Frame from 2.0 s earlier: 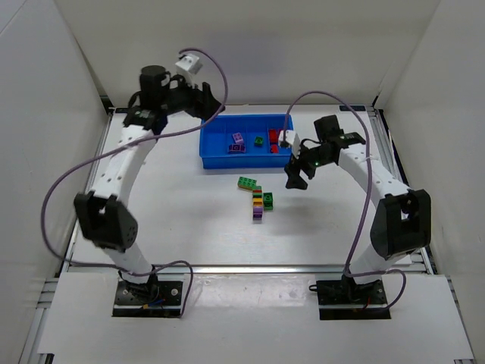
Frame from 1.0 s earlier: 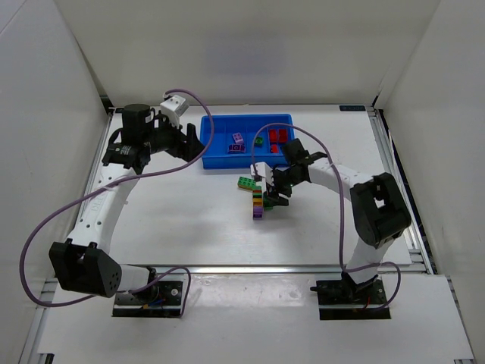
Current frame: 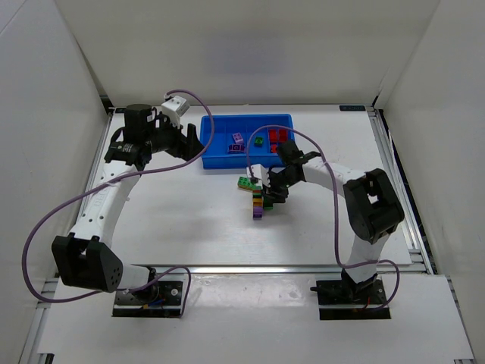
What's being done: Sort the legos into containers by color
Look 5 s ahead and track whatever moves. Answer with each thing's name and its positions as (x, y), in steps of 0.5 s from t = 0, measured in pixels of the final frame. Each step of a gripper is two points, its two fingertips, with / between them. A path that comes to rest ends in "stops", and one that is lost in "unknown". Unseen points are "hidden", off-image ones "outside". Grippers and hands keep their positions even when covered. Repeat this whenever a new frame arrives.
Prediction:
small green square brick: (268, 198) (278, 189) (273, 163) (256, 145) (238, 143) (237, 141) (236, 141) (234, 141) (240, 137) (251, 122) (259, 143)
green rounded brick: (268, 206) (277, 195) (270, 168) (251, 147) (232, 141) (231, 139) (229, 141) (227, 141) (225, 145) (221, 151) (213, 127)
robot's left gripper: (188, 139)/(205, 149) (189, 140)/(206, 149) (199, 150)/(212, 156) (207, 149)/(221, 168) (213, 144)/(229, 161) (218, 136)/(235, 151) (224, 135)/(237, 148) (226, 138)/(234, 145) (225, 148)/(232, 155) (220, 151)/(228, 157) (210, 124)/(219, 129)
robot's right gripper: (267, 203)/(266, 193) (270, 203)/(269, 196) (277, 144)/(280, 141) (248, 143)/(248, 147) (233, 137)/(233, 141) (232, 136)/(232, 140) (230, 137)/(230, 141) (228, 139)/(229, 143) (241, 125)/(242, 129) (251, 120)/(255, 118) (258, 145)/(263, 142)

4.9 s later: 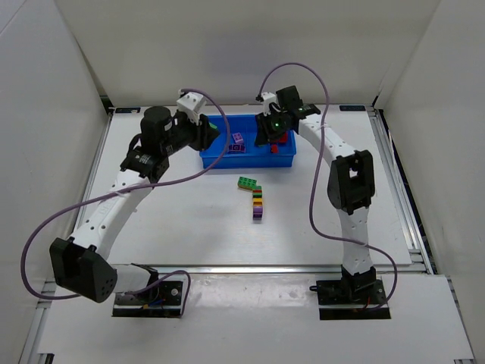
green rounded brick: (212, 128) (215, 124) (232, 122) (251, 130) (257, 142) (257, 149) stops
robot's left gripper: (211, 126)/(220, 132) (210, 124)/(219, 128) (230, 110)/(237, 113) (249, 128)/(256, 131) (250, 130)/(260, 134) (231, 108)/(243, 110) (187, 113)/(200, 115) (184, 135)/(196, 135) (176, 141)/(188, 140) (171, 142)/(183, 141) (170, 144)/(183, 142)
robot's right gripper: (256, 143)/(262, 141) (254, 145)/(266, 138) (267, 137)/(281, 130) (285, 158)/(299, 147) (286, 162)/(299, 151) (285, 186)/(287, 169) (282, 204)/(272, 186) (277, 219)/(262, 205) (268, 217)/(252, 207) (266, 211)/(251, 203) (261, 212)/(253, 208)

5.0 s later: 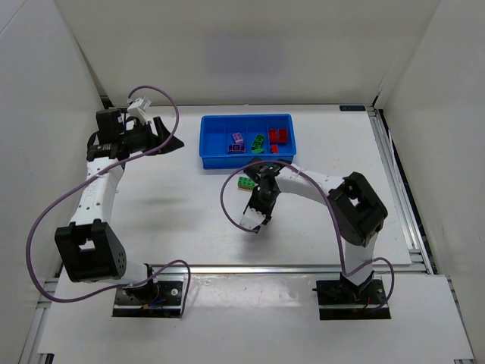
purple rounded brick: hidden (230, 168) (247, 149) (247, 144) (240, 154) (248, 158) (242, 154) (236, 160) (237, 157) (238, 158) (241, 154)
yellow-orange rounded brick: hidden hidden (255, 156) (253, 154) (247, 162) (254, 168) (249, 164) (242, 172) (241, 171) (240, 171) (241, 167)
green and red brick stack: hidden hidden (283, 202) (309, 208) stops
robot's left gripper: (170, 144)/(183, 143) (172, 159)/(184, 161) (183, 166)/(195, 174) (200, 161)/(210, 180) (203, 136)/(215, 154) (225, 148)/(225, 158) (230, 154)/(229, 163) (232, 154)/(233, 163) (235, 159)/(236, 165) (234, 159)/(236, 165) (236, 155)/(237, 162)
robot's right gripper: (260, 213)/(252, 209) (231, 172)/(229, 162) (248, 152)/(250, 154) (245, 148)/(247, 153) (236, 156)/(237, 157) (246, 166)/(246, 162) (240, 162)/(239, 158) (233, 170)/(232, 165) (233, 168)/(231, 163) (235, 174)/(233, 165) (237, 180)/(236, 172)

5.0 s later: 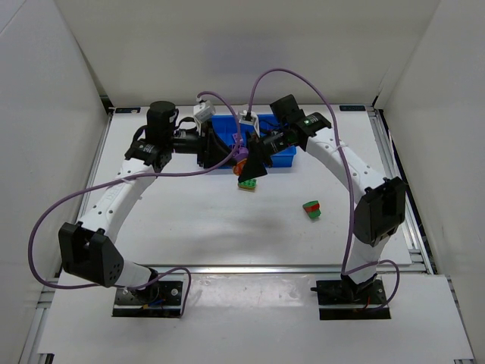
purple rounded brick: (241, 154) (241, 152) (240, 150) (227, 137) (230, 129) (234, 128) (235, 130) (239, 144) stops
yellow-orange rounded brick: (241, 167) (241, 165) (242, 163) (251, 165) (261, 161) (271, 153) (274, 148) (260, 133) (225, 134) (214, 140) (214, 146)
robot's left gripper: (236, 155)/(237, 162) (235, 154)/(237, 160) (235, 152)/(237, 159) (219, 140)/(222, 145) (228, 126)/(235, 128) (227, 135)/(234, 135) (229, 133)/(237, 134) (209, 106)/(223, 104) (141, 94)/(155, 89) (148, 117)/(161, 112) (152, 123)/(165, 120)
robot's right gripper: (237, 180)/(236, 173) (239, 175)/(239, 172) (240, 173)/(239, 170) (250, 176)/(250, 171) (259, 174)/(261, 169) (269, 163)/(273, 158) (271, 157)/(274, 154) (262, 146)/(266, 142) (221, 139)/(226, 136) (213, 148)/(218, 144) (211, 151)/(222, 141)

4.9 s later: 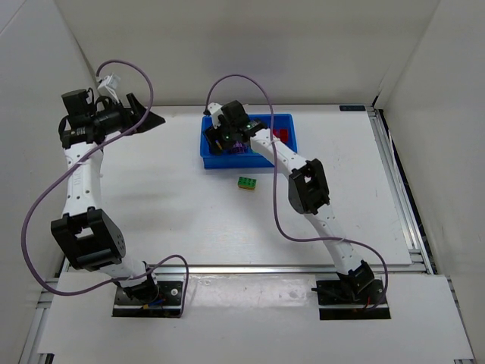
robot's left gripper: (151, 122)/(164, 119) (166, 125)/(179, 126) (186, 131)/(203, 137) (207, 143)/(220, 155) (279, 178)/(278, 192) (298, 175)/(290, 192) (316, 193)/(305, 209) (319, 194)/(308, 210) (317, 199)/(308, 211) (315, 203)/(310, 210) (288, 214)/(288, 214)
robot's right gripper: (211, 151)/(223, 142) (257, 128)/(269, 118) (308, 212)/(321, 205) (315, 198)/(330, 193) (345, 189)/(364, 183) (357, 182)/(380, 176) (357, 168)/(383, 163) (353, 166)/(378, 162) (350, 167)/(375, 163) (352, 167)/(376, 164) (348, 167)/(371, 164)

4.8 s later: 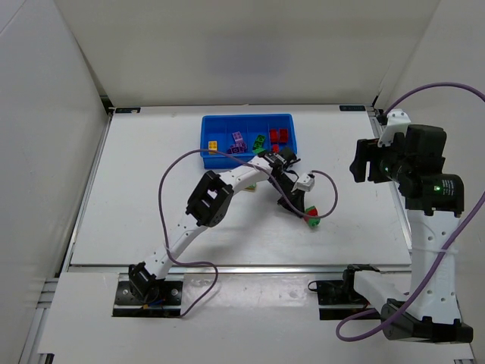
green and red brick stack: (311, 216) (308, 217) (307, 218) (307, 218) (308, 218) (309, 218) (309, 217) (305, 214) (287, 200) (267, 185) (267, 191)
robot's left gripper: (303, 215)/(302, 216) (275, 200)/(273, 211) (296, 194)/(299, 207) (302, 202)/(305, 217) (301, 210)/(304, 226) (303, 210)/(306, 225) (305, 209)/(308, 221) (305, 211)/(307, 219) (278, 197)/(281, 205) (262, 188)/(262, 197) (264, 187)/(263, 195)
robot's right gripper: (351, 167)/(375, 164) (345, 169)/(367, 166) (344, 168)/(366, 165) (345, 168)/(367, 165) (346, 168)/(368, 165) (346, 169)/(368, 166) (346, 169)/(368, 166) (346, 169)/(368, 166) (339, 179)/(360, 174) (306, 168)/(310, 157) (286, 195)/(283, 176)

